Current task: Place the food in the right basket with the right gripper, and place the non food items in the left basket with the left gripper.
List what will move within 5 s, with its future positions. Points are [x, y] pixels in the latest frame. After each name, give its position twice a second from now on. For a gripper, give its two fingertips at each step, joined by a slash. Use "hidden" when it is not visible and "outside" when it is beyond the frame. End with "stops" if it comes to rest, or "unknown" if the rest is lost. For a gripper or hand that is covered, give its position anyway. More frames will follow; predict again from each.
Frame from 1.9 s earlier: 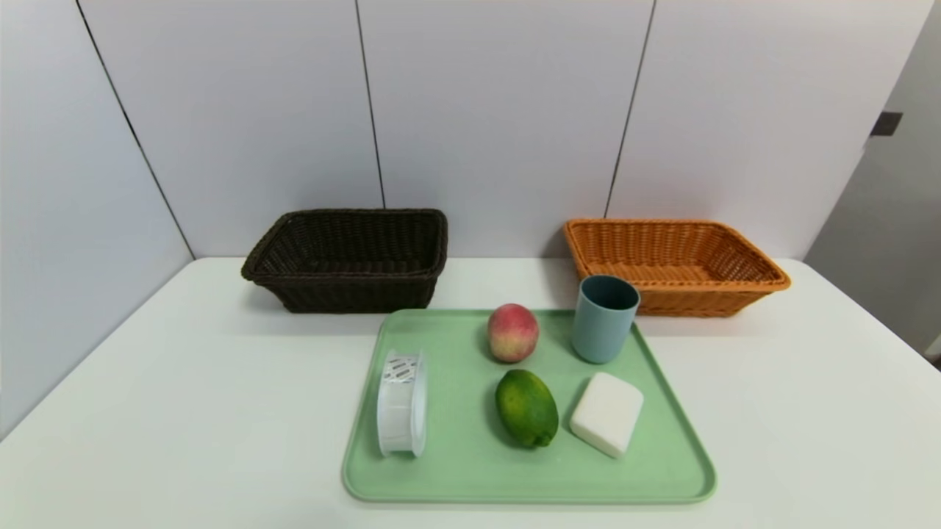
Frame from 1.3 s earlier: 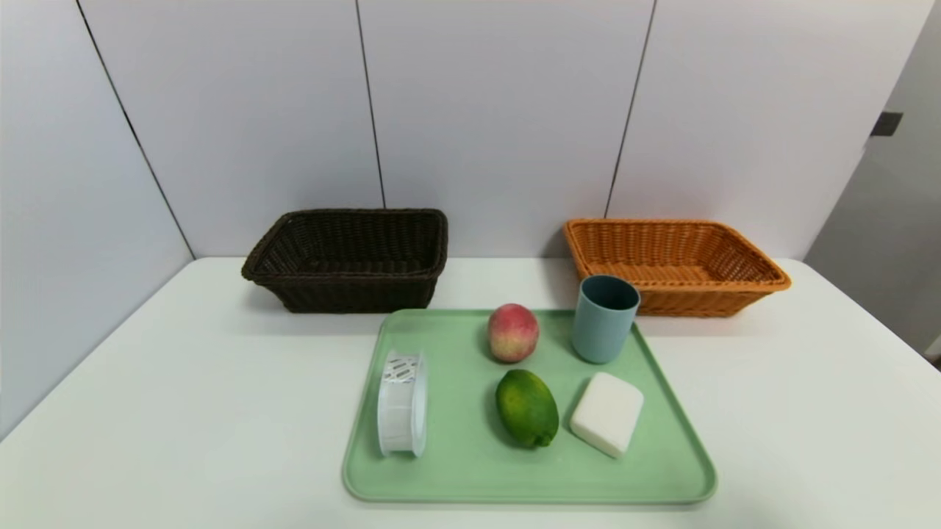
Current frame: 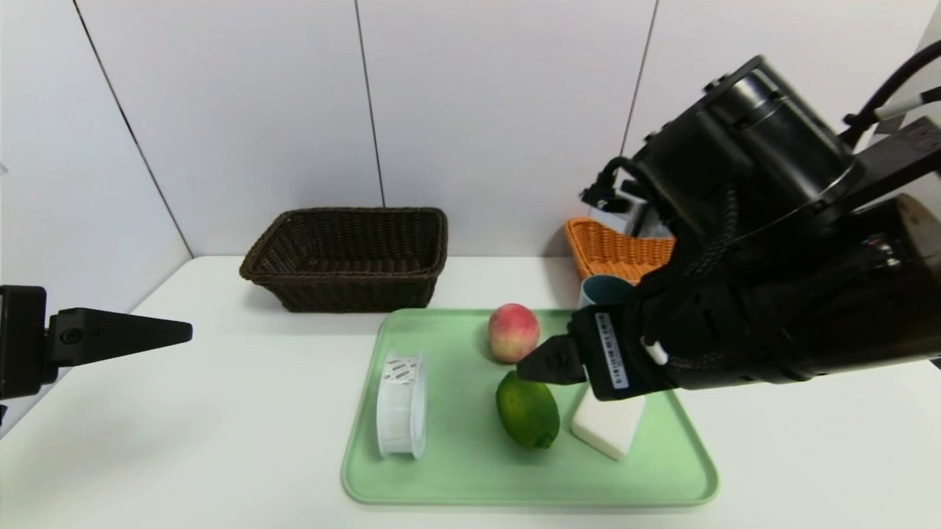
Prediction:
green lime: [526, 408] [526, 408] [526, 408] [526, 409] [526, 411] [527, 408] [548, 251] [670, 163] [665, 215] [650, 245] [645, 255]
robot's left gripper: [96, 340]/[184, 329] [108, 339]/[195, 327] [111, 340]/[199, 328] [112, 341]/[199, 329] [114, 344]/[202, 332] [108, 352]/[197, 337] [106, 353]/[195, 338] [105, 353]/[193, 338] [106, 362]/[194, 348] stops
robot's right gripper: [532, 369]/[624, 350] [474, 406]/[570, 389] [484, 391]/[571, 380] [484, 398]/[564, 388] [499, 409]/[547, 403] [497, 413]/[544, 407] [503, 227]/[549, 240] [645, 140]/[676, 163] [652, 198]/[679, 218] [641, 234]/[667, 251] [638, 232]/[675, 257]

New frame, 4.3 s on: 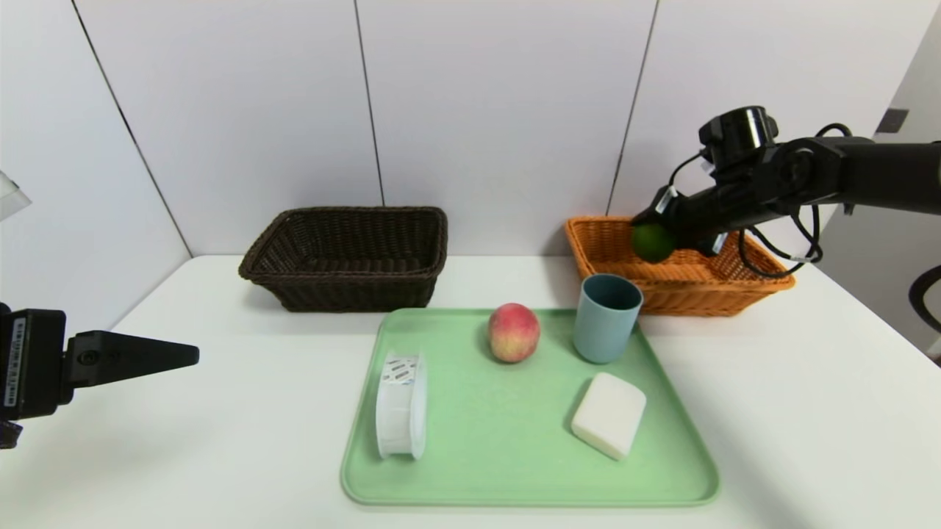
green lime: [653, 238] [647, 253] [643, 255] stops
robot's left gripper: [105, 364]/[193, 350] [104, 368]/[192, 355] [101, 367]/[191, 354] [90, 369]/[180, 356] [80, 352]/[170, 337] [128, 327]/[217, 320] [233, 326]/[328, 321] [313, 334]/[408, 335] [340, 343]/[434, 349] [364, 369]/[454, 373] [369, 394]/[455, 399]
robot's right gripper: [642, 223]/[669, 241] [639, 236]/[671, 257] [643, 216]/[685, 243] [665, 190]/[719, 214] [658, 180]/[727, 204] [665, 247]/[754, 263] [733, 291]/[826, 297] [774, 319]/[871, 326] [776, 332]/[874, 339] [780, 344]/[879, 350] [788, 350]/[888, 357]

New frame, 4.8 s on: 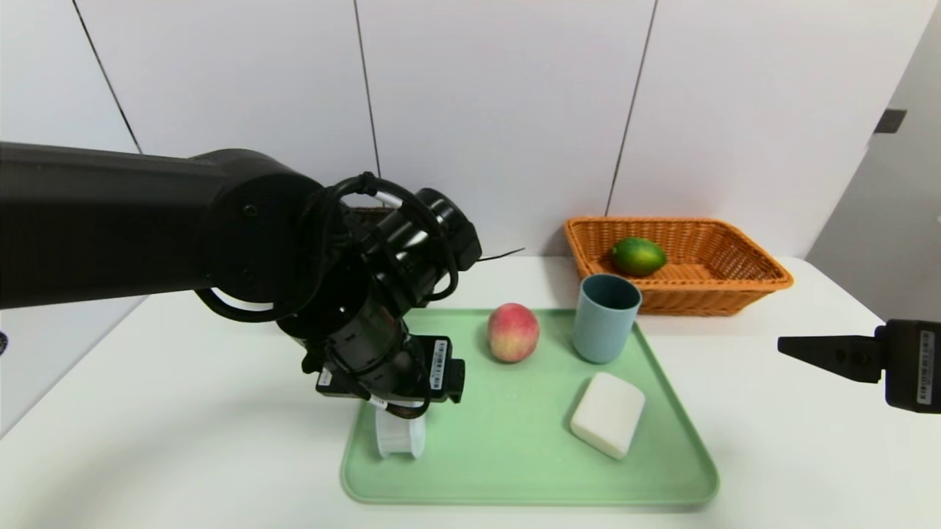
white plastic spool: [401, 404] [401, 404] [413, 360] [426, 312] [340, 193] [304, 194] [309, 229] [313, 245] [316, 246] [318, 247] hidden
robot's left gripper: [367, 386]/[454, 391] [376, 403]/[456, 407] [400, 404]/[427, 405] [421, 340]/[449, 338] [347, 173]/[372, 164] [298, 193]/[318, 185] [309, 230]/[327, 222] [310, 244]/[327, 237] [311, 246]/[331, 239] [299, 240]/[340, 226] [288, 169]/[351, 149]
robot's right gripper: [786, 348]/[885, 354] [791, 353]/[890, 360] [794, 355]/[893, 361] [791, 362]/[890, 367] [790, 367]/[889, 373] [788, 367]/[887, 374] [784, 372]/[884, 379] [780, 365]/[880, 374] [778, 361]/[878, 371] [780, 363]/[880, 373] [775, 368]/[872, 377]

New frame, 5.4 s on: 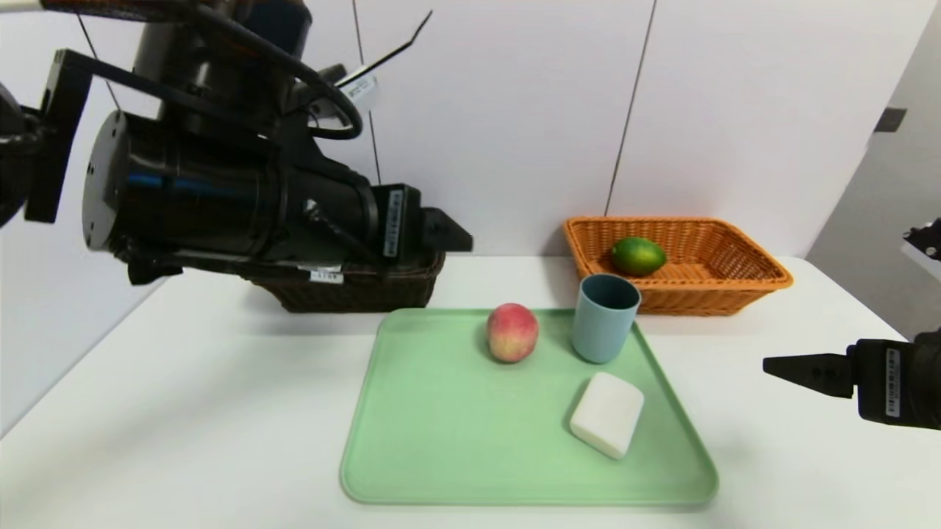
robot's left gripper: [387, 241]/[469, 243] [511, 299]/[616, 344] [554, 322]/[654, 373] [561, 353]/[650, 407] [566, 366]/[649, 418] [567, 372]/[647, 424] [576, 373]/[653, 426] [574, 381]/[649, 434] [571, 385]/[643, 436] [585, 397]/[628, 425] [586, 394]/[629, 421]
robot's right gripper: [768, 370]/[865, 378] [757, 364]/[852, 375] [733, 342]/[822, 357] [727, 347]/[817, 362] [767, 343]/[862, 362] [793, 354]/[887, 361] [787, 356]/[878, 362] [787, 361]/[879, 367] stops

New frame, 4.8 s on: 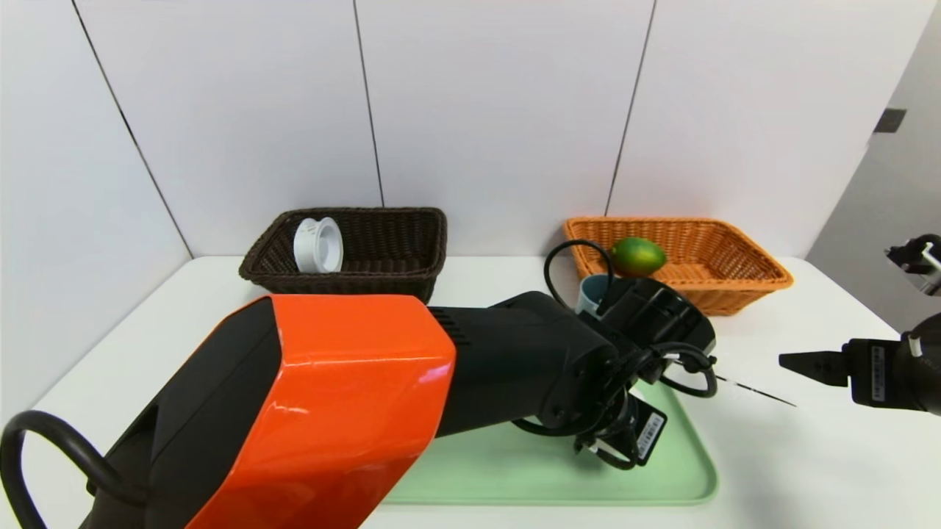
white soap bar: hidden hidden [632, 228] [446, 173] [392, 202] [385, 234] [385, 248] [383, 251] [388, 262] stops
robot's left gripper: [584, 398]/[626, 425] [611, 377]/[662, 406] [591, 220]/[652, 228] [411, 154]/[450, 148] [379, 211]/[411, 206] [373, 238]/[402, 235] [377, 251]/[405, 248] [374, 254]/[402, 251] [367, 251]/[408, 248] [352, 206]/[406, 201] [256, 243]/[332, 242]
robot's right gripper: [786, 363]/[876, 368] [786, 366]/[876, 371] [785, 368]/[875, 372] [766, 372]/[853, 373] [766, 379]/[853, 379] [764, 382]/[850, 382] [764, 381]/[850, 382] [765, 384]/[852, 384] [768, 385]/[855, 385] [760, 365]/[843, 365] [688, 390]/[752, 367]

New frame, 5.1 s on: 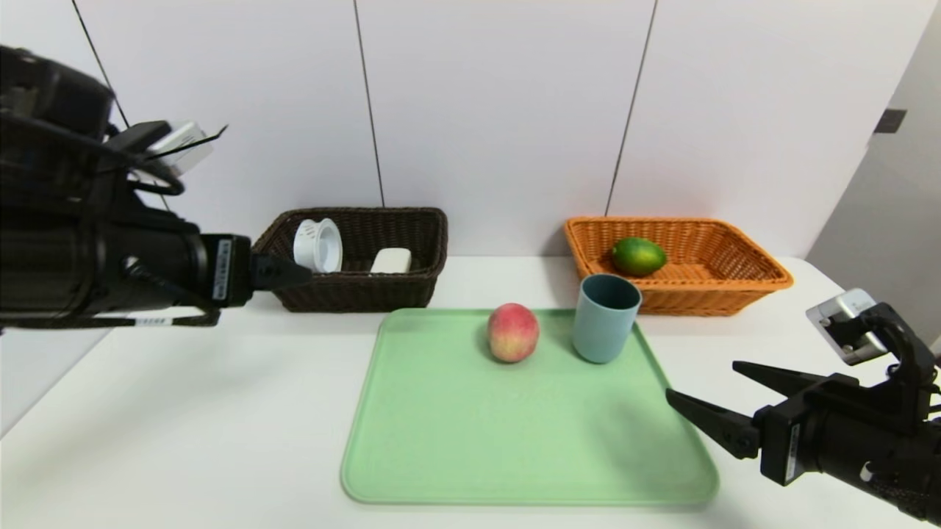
blue cup: [606, 319] [606, 319] [606, 319] [606, 319] [606, 319] [605, 318] [603, 316] [614, 306] [601, 264] [552, 177] [455, 158]
robot's left gripper: [222, 273]/[302, 275] [128, 350]/[219, 361] [114, 355]/[206, 367] [116, 354]/[207, 367] [121, 357]/[212, 369] [129, 359]/[219, 371] [133, 369]/[222, 382] [135, 370]/[223, 383] [135, 370]/[224, 384] [130, 373]/[219, 386] [118, 382]/[209, 395]
robot's right gripper: [673, 399]/[736, 370] [618, 359]/[680, 334] [598, 348]/[662, 327] [587, 335]/[650, 318] [571, 327]/[633, 312] [578, 318]/[621, 309] [578, 316]/[617, 307] [587, 309]/[628, 299] [570, 261]/[613, 256] [517, 169]/[564, 170] [423, 149]/[469, 149]

